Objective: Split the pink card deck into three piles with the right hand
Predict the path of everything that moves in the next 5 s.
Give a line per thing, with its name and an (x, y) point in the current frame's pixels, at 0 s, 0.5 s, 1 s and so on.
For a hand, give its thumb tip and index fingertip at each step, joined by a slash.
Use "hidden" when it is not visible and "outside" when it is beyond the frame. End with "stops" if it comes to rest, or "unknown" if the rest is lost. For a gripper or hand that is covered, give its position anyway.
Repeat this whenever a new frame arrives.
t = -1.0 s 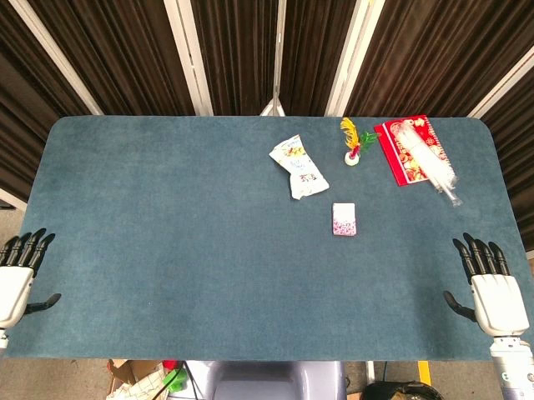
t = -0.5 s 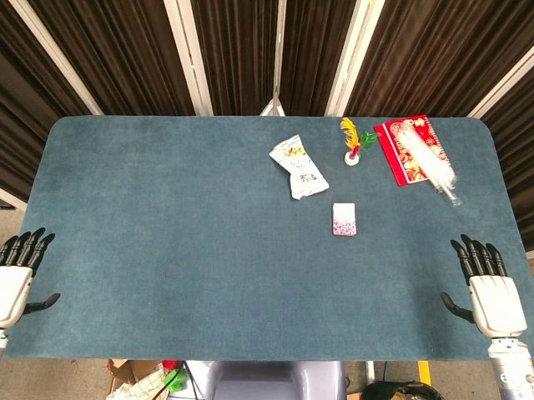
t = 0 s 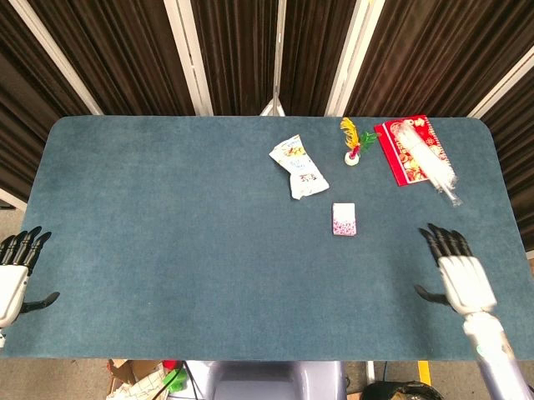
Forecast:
pink card pile: (344, 219) (344, 219) (344, 219) (344, 219) (344, 219) (344, 221) (344, 221) (368, 227) (365, 236) stops
pink card pile: (344, 219) (344, 219) (344, 219) (344, 219) (344, 219) (344, 221) (344, 222) (367, 228) (365, 236) stops
right robot hand: (416, 286)/(420, 229) (364, 252)/(360, 198) (346, 241)/(340, 191) (340, 244)/(333, 198) (340, 239)/(335, 200) (339, 239)/(337, 202) (339, 238)/(338, 202) (364, 246)/(363, 208) (360, 252)/(360, 217) (364, 251)/(361, 214) (366, 254)/(364, 213)

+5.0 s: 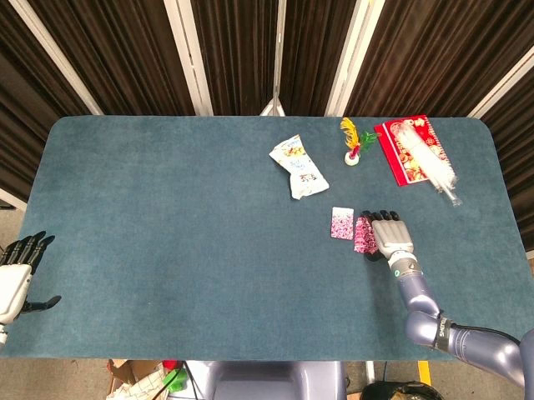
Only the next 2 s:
pink card pile: (368, 234) (368, 233) (352, 230) (314, 242) (314, 253)
right robot hand: (366, 254)/(364, 213) (363, 252)/(360, 215) (350, 249)/(348, 212) (315, 262)/(306, 224) (315, 277)/(306, 233)

